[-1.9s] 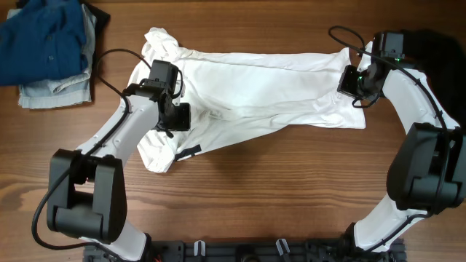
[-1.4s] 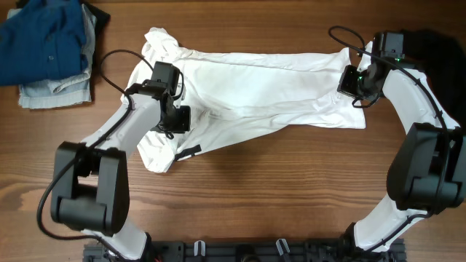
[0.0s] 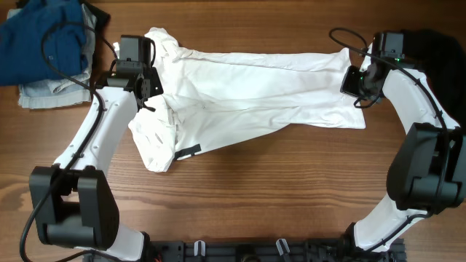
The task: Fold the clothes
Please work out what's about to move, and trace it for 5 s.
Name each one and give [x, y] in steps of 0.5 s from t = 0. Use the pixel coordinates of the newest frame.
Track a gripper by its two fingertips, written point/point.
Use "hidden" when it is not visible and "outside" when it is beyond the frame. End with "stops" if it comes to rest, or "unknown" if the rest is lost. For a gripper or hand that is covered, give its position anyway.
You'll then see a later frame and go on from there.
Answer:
robot's left gripper: [138, 84]/[138, 84] [141, 96]/[141, 96] [143, 60]/[151, 57] [159, 39]/[165, 37] [163, 45]/[169, 42] [162, 54]/[171, 49] [166, 49]/[166, 49] [162, 45]/[162, 45] [162, 49]/[162, 49] [162, 49]/[162, 49] [154, 44]/[154, 44]
robot's right gripper: [349, 89]/[349, 89] [344, 96]/[355, 100] [342, 58]/[370, 66] [343, 51]/[370, 58] [343, 51]/[370, 58] [343, 53]/[370, 60] [343, 52]/[370, 59] [343, 42]/[367, 48] [335, 55]/[352, 62] [333, 62]/[339, 65] [338, 63]/[338, 63]

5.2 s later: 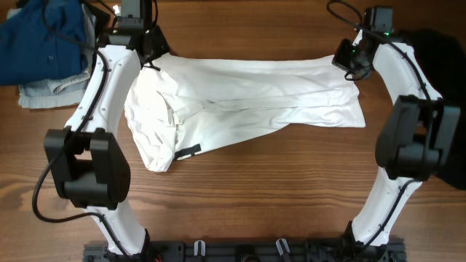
white T-shirt with black lettering: [224, 98] [225, 108] [227, 111] [227, 111] [227, 111] [241, 110] [253, 110] [235, 111] [237, 109] [247, 107] [239, 110]
robot's left gripper: [149, 50]/[149, 50] [148, 87]/[148, 87] [148, 111]/[148, 111] [139, 122]/[153, 116] [120, 114]/[152, 99] [116, 113]/[148, 98] [114, 112]/[146, 97] stops
robot's right gripper: [340, 63]/[340, 64] [353, 93]/[354, 93] [354, 101]/[354, 101] [344, 96]/[364, 105] [339, 96]/[364, 102] [356, 102]/[357, 103] [371, 101]/[371, 102] [284, 75]/[284, 75] [290, 88]/[291, 89] [360, 67]/[360, 67] [325, 78]/[326, 78]

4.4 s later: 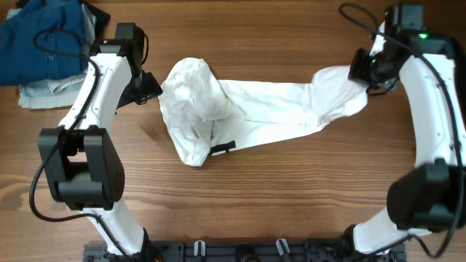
white T-shirt with black lettering: [248, 107] [241, 109] [233, 111] [231, 111] [231, 111] [232, 111] [240, 112] [221, 115] [214, 117] [224, 108] [243, 106]
robot's left gripper: [113, 110]/[146, 96] [113, 110]/[146, 96] [113, 110]/[146, 96] [113, 109]/[146, 95] [144, 105]/[175, 97] [166, 106]/[192, 101] [205, 114]/[210, 113] [178, 117]/[179, 117] [169, 121]/[170, 121] [185, 95]/[186, 95] [241, 88]/[241, 88]
robot's right gripper: [355, 76]/[356, 76] [335, 75]/[336, 75] [279, 92]/[279, 92] [250, 90]/[271, 89] [289, 71]/[314, 74] [287, 70]/[314, 72] [287, 70]/[314, 72] [281, 93]/[282, 93] [273, 108]/[273, 108] [270, 107]/[270, 107] [270, 107]/[270, 107]

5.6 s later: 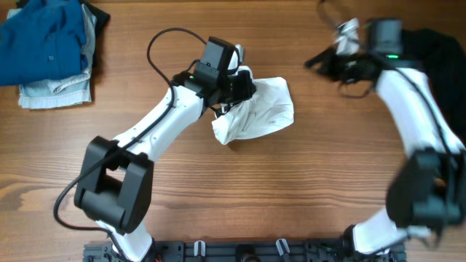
white T-shirt with black lettering: [254, 106] [261, 103] [261, 103] [261, 103] [261, 103] [261, 102] [260, 101] [260, 100] [261, 100] [262, 100] [265, 103]
robot's left gripper: [251, 88]/[256, 87] [275, 82]/[304, 85] [243, 58]/[272, 56] [159, 96]/[197, 82] [138, 100]/[176, 83] [133, 99]/[172, 82] [132, 99]/[171, 81] [124, 98]/[162, 79] [117, 98]/[156, 78] stops
robot's right gripper: [309, 61]/[309, 61] [343, 48]/[343, 49] [342, 49]/[346, 51] [252, 84]/[266, 82] [231, 100]/[244, 87] [241, 85]/[241, 85] [284, 48]/[305, 42] [269, 111]/[284, 110] [252, 135]/[264, 130] [260, 140]/[265, 138] [298, 128]/[299, 128]

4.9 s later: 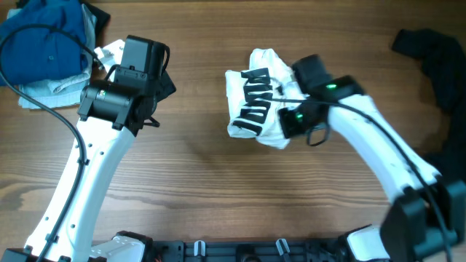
white T-shirt with black lettering: [264, 102] [269, 106] [269, 106] [269, 106] [264, 106] [240, 113] [226, 119] [220, 115] [205, 104] [190, 94] [183, 89]
robot's left gripper: [118, 98]/[156, 78] [118, 98]/[156, 78] [133, 94]/[171, 78] [144, 94]/[181, 84] [112, 96]/[147, 79] [85, 100]/[117, 78] [136, 104]/[171, 92] [199, 122]/[230, 125] [172, 101]/[203, 107] [152, 85]/[182, 100] [187, 94]/[219, 99]
robot's right gripper: [286, 129]/[286, 129] [310, 155]/[310, 155] [292, 91]/[326, 96] [294, 96]/[295, 96] [298, 97]/[299, 98] [253, 109]/[253, 109] [305, 53]/[330, 59] [310, 53]/[334, 59] stops

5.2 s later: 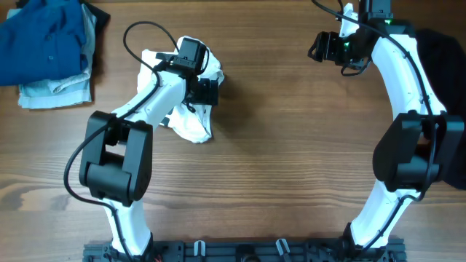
white T-shirt with black lettering: [182, 89] [183, 85] [174, 75] [149, 47] [88, 31] [36, 39] stops
robot's left gripper: [177, 94]/[209, 96] [176, 91]/[205, 96] [175, 93]/[176, 94] [140, 45]/[142, 45] [84, 26]/[85, 24] [14, 26]/[13, 25] [21, 29]/[21, 27] [24, 31]/outside outside [6, 24]/[37, 5] [12, 14]/outside
robot's right gripper: [310, 53]/[334, 59] [309, 53]/[334, 59] [309, 53]/[334, 59] [309, 53]/[334, 59] [310, 57]/[333, 62] [311, 55]/[332, 62] [306, 53]/[327, 60] [306, 52]/[327, 59] [306, 53]/[327, 60] [305, 53]/[328, 60] [316, 16]/[349, 20]

